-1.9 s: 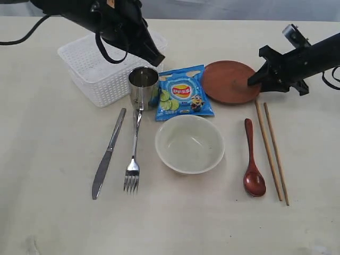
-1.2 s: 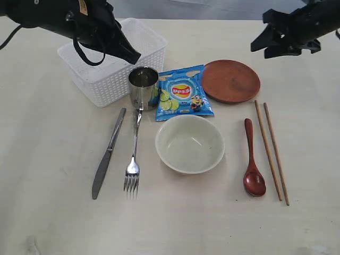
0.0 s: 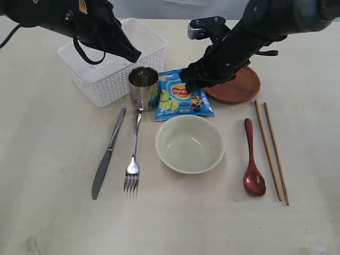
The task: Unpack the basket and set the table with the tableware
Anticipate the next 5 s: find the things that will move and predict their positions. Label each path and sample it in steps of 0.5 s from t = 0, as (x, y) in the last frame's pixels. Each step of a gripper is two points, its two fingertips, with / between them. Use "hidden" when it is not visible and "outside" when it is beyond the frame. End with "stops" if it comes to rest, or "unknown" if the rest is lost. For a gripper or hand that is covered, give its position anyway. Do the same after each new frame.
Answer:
blue chip bag: (183, 93) (184, 92) (182, 83) (185, 74) (218, 70) (230, 74) (228, 79) stops
robot's right gripper: (187, 90)/(207, 84) (188, 92)/(200, 88) (192, 87)/(192, 87) (194, 61)/(194, 61) (241, 45)/(241, 44) (240, 72)/(242, 72) (239, 47)/(251, 46) (220, 70)/(220, 70) (229, 48)/(229, 48) (265, 119)/(286, 115) (273, 129)/(294, 128)

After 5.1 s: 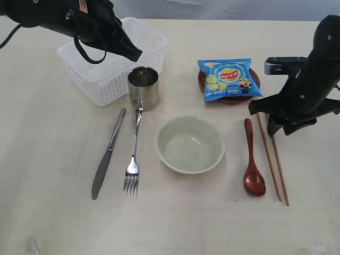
wooden chopstick: (276, 154) (279, 154) (268, 154) (244, 153) (212, 151) (185, 148) stops
wooden chopstick: (268, 150) (268, 150) (268, 150) (268, 150) (268, 150) (268, 150) (268, 150) (268, 150) (268, 150) (255, 148) (235, 144)
robot's left gripper: (82, 23)/(82, 23) (82, 23)/(82, 23) (82, 23)/(82, 23) (81, 24)/(81, 24) (73, 30)/(73, 30) stops
robot's right gripper: (270, 132)/(288, 132) (269, 135)/(282, 135) (288, 137)/(291, 137) (299, 107)/(303, 107) (199, 120)/(202, 120) (180, 127)/(183, 127) (174, 122)/(192, 125) (187, 106)/(209, 107) (262, 118)/(285, 119) (264, 137)/(285, 138) (278, 142)/(281, 142)

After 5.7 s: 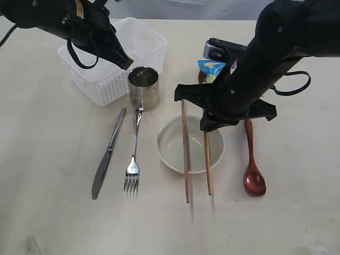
wooden chopstick: (185, 146) (185, 146) (185, 146) (185, 146) (186, 146) (186, 146) (186, 147) (188, 147) (190, 147) stops
wooden chopstick: (206, 139) (202, 142) (201, 140) (200, 141) (200, 141) (197, 141) stops
robot's right gripper: (205, 126)/(207, 126) (199, 131)/(202, 131) (197, 128)/(202, 129) (184, 122)/(209, 126) (169, 135)/(203, 138) (176, 138)/(196, 141) (179, 139)/(195, 142) (181, 142)/(197, 144) (186, 143)/(193, 144) (181, 142)/(198, 145) (179, 130)/(201, 133)

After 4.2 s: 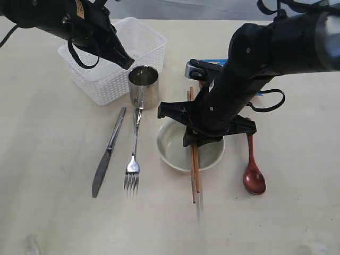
robot's right gripper: (186, 143)/(193, 144) (179, 142)/(200, 145) (189, 124)/(212, 125) (243, 58)/(271, 53) outside outside outside outside outside outside outside

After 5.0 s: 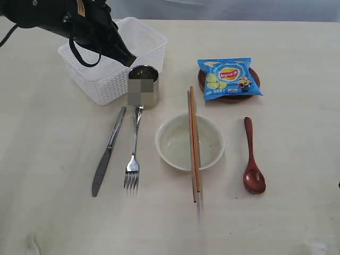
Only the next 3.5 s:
robot's left gripper: (76, 26)/(76, 26) (71, 15)/(71, 15) outside stops

